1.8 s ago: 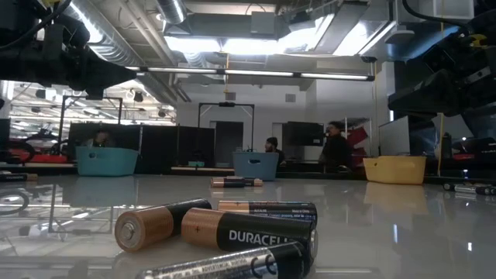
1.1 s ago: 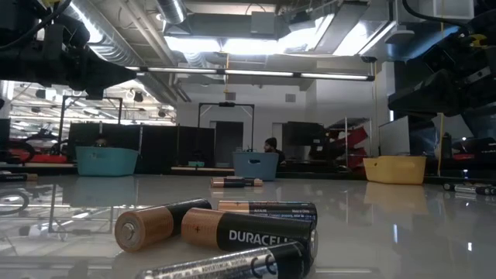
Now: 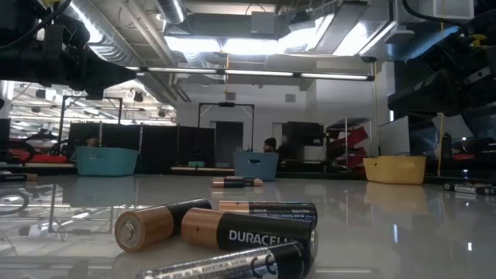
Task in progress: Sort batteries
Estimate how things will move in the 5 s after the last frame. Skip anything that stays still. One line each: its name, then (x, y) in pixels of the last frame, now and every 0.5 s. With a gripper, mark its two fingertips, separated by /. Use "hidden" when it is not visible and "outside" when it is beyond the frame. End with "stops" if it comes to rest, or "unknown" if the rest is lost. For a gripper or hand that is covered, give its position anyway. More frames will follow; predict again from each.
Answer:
robot's left gripper: (135, 77)/(135, 77) (135, 77)/(135, 77) (135, 77)/(135, 77) (135, 77)/(135, 77) (135, 77)/(135, 77) (135, 77)/(135, 77) (135, 76)/(135, 76) (132, 39)/(132, 39) (143, 42)/(143, 42) (152, 20)/(152, 20) (158, 33)/(158, 33)
robot's right gripper: (392, 109)/(390, 110) (392, 109)/(390, 110) (392, 109)/(390, 110) (392, 109)/(390, 110) (392, 109)/(390, 110) (392, 109)/(390, 110) (390, 105)/(389, 106) (383, 61)/(382, 62) (381, 36)/(380, 38) (366, 33)/(365, 34) (338, 39)/(338, 40)

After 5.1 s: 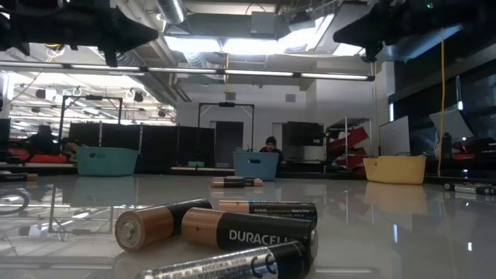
robot's left gripper: (160, 40)/(160, 37) (179, 47)/(180, 38) (178, 51)/(177, 42) (185, 71)/(181, 63) (219, 127)/(220, 125) (229, 160)/(232, 163) (225, 162)/(228, 166) (226, 166)/(231, 169) (224, 178)/(228, 182) (223, 193)/(226, 197) (238, 188)/(239, 189)
robot's right gripper: (335, 39)/(334, 41) (327, 59)/(325, 64) (318, 35)/(315, 44) (298, 52)/(297, 63) (289, 65)/(290, 71) (286, 49)/(288, 56) (288, 59)/(291, 66) (288, 58)/(291, 65) (288, 58)/(291, 65) (285, 49)/(288, 57) (288, 58)/(291, 65)

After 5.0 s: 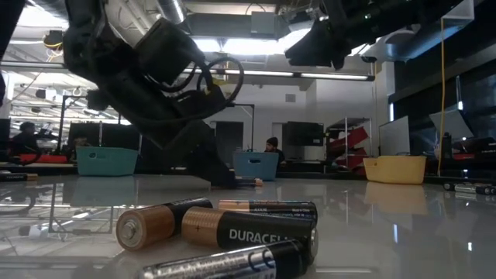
black and copper battery: (234, 183) (242, 161) (237, 106) (241, 123) (243, 140) (244, 150) hidden hidden hidden hidden hidden
robot's left gripper: (238, 188)/(239, 189) (252, 160)/(252, 161) (232, 113)/(233, 113) (241, 136)/(243, 136) (241, 148)/(243, 149) (237, 134)/(241, 134) (227, 145)/(224, 147) (221, 162)/(217, 162) (223, 175)/(220, 177) (221, 182)/(219, 182) (208, 179)/(207, 178)
robot's right gripper: (288, 58)/(291, 65) (289, 72)/(293, 78) (286, 67)/(291, 73) (292, 84)/(298, 85) (288, 84)/(294, 85) (285, 80)/(290, 82) (286, 82)/(289, 86) (285, 79)/(287, 84) (283, 73)/(285, 78) (282, 73)/(285, 78) (284, 77)/(286, 81)

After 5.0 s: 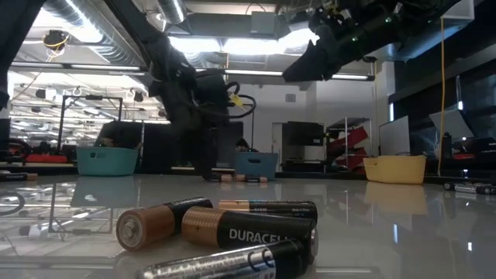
black and copper battery: (219, 177) (236, 126) (246, 133) hidden hidden hidden hidden hidden hidden hidden hidden
robot's left gripper: (208, 179)/(207, 178) (238, 127)/(238, 127) (247, 140)/(248, 140) (245, 144)/(248, 144) (238, 144)/(238, 141) (239, 157)/(238, 159) (241, 165)/(239, 166) (246, 175)/(245, 177) (240, 182)/(239, 183) (241, 182)/(240, 183) (245, 168)/(242, 173)

